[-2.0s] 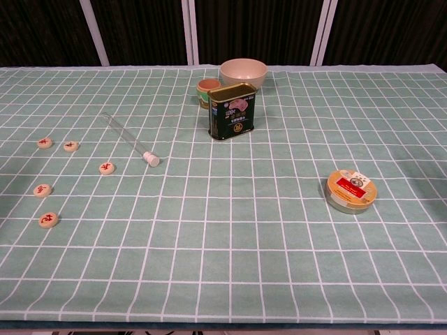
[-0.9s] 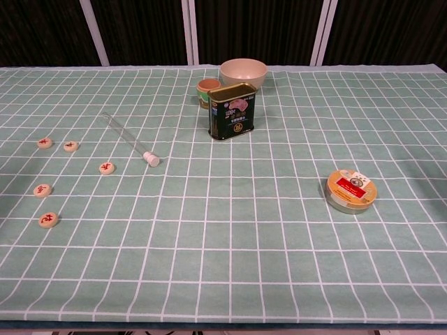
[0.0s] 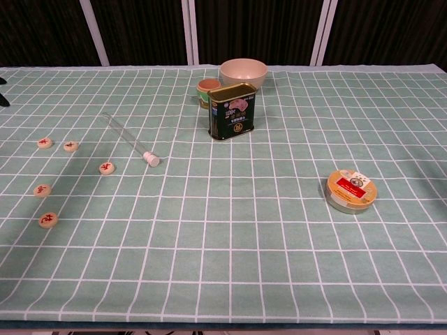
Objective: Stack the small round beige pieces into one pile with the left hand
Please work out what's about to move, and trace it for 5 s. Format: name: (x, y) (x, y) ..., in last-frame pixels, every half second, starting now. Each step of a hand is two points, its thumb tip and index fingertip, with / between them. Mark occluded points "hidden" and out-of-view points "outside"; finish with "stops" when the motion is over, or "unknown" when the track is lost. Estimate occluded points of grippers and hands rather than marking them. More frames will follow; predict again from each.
round beige piece with red character: (48, 221) (48, 221) (48, 221) (47, 222) (44, 224) (46, 224) (42, 212) (22, 168) (31, 182) (36, 186) (40, 186)
left robot hand: (0, 143)/(9, 105) (0, 208)/(37, 174) (17, 230)/(50, 200) (32, 235)/(55, 215) (37, 234)/(54, 218) (39, 233)/(55, 218) (36, 221)/(50, 207) (18, 176)/(30, 163) (27, 189)/(38, 177) (31, 194)/(43, 182) (35, 194)/(47, 182)

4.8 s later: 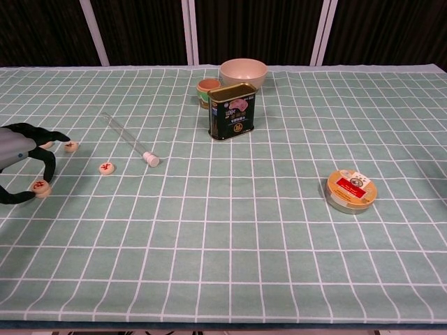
round beige piece with red character: (107, 168) (107, 168) (107, 168) (107, 168) (107, 168) (107, 168) (107, 168) (107, 168) (105, 169) (103, 169) (91, 162)
left robot hand: (35, 194)/(47, 182) (36, 194)/(48, 182) (35, 193)/(47, 181) (34, 193)/(47, 181) (34, 190)/(50, 174) (46, 165)/(75, 124) (91, 164)/(110, 136) (100, 171)/(113, 153) (104, 175)/(112, 163) (102, 175)/(110, 164) (89, 169)/(97, 157)

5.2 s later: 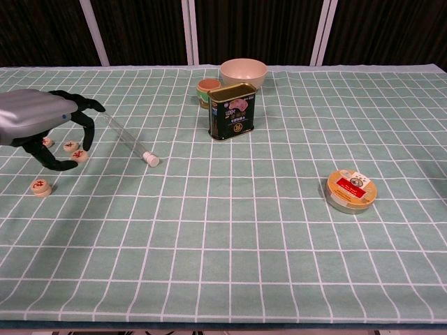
round beige piece with red character: (80, 156) (36, 173) (32, 179) (36, 181) stops
left robot hand: (78, 164)/(86, 151) (33, 180)/(43, 167) (29, 186)/(40, 174) (33, 188)/(43, 174) (34, 188)/(46, 176) (35, 188)/(48, 176) (30, 187)/(46, 173) (30, 190)/(47, 176) stops

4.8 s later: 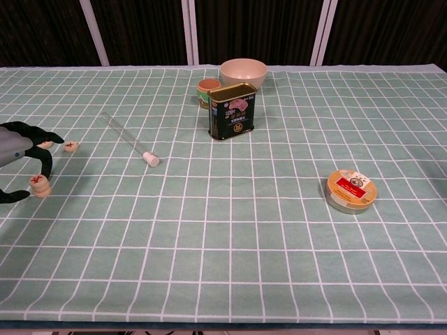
round beige piece with dark character: (71, 147) (71, 147) (71, 147) (71, 147) (71, 147) (71, 147) (70, 147) (69, 147) (67, 149) (65, 150) (47, 135)
left robot hand: (29, 193)/(45, 179) (30, 193)/(45, 179) (25, 186)/(42, 169) (28, 161)/(47, 138) (51, 142)/(67, 118) (62, 149)/(74, 129) (67, 154)/(76, 139) (69, 155)/(76, 144) (67, 155)/(73, 144) (64, 157)/(70, 145) (46, 141)/(54, 130)

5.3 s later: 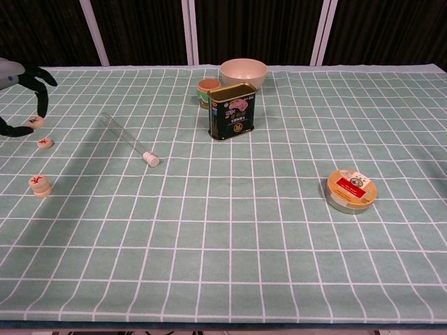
round beige piece with dark character: (35, 123) (10, 153) (22, 166) (29, 172) (34, 175) stops
left robot hand: (33, 130)/(42, 117) (6, 161)/(17, 148) (18, 174)/(30, 161) (24, 179)/(38, 167) (28, 182)/(41, 170) (28, 182)/(42, 170) (24, 179)/(40, 163) (7, 157)/(27, 134) (11, 135)/(25, 114) (29, 141)/(40, 124) (40, 149)/(48, 135)

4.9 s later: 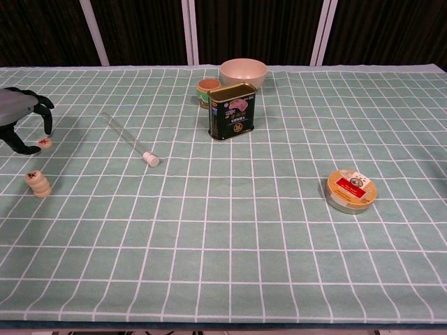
round beige piece with red character: (45, 143) (44, 144) (45, 146) (44, 144) (20, 139) (14, 158) (35, 170) (29, 171) stops
left robot hand: (40, 149)/(48, 134) (41, 151)/(48, 139) (45, 153)/(51, 142) (44, 150)/(51, 139) (19, 146)/(28, 134) (11, 166)/(24, 153) (31, 179)/(45, 167) (24, 179)/(38, 167) (27, 180)/(41, 167) (21, 163)/(54, 133) outside

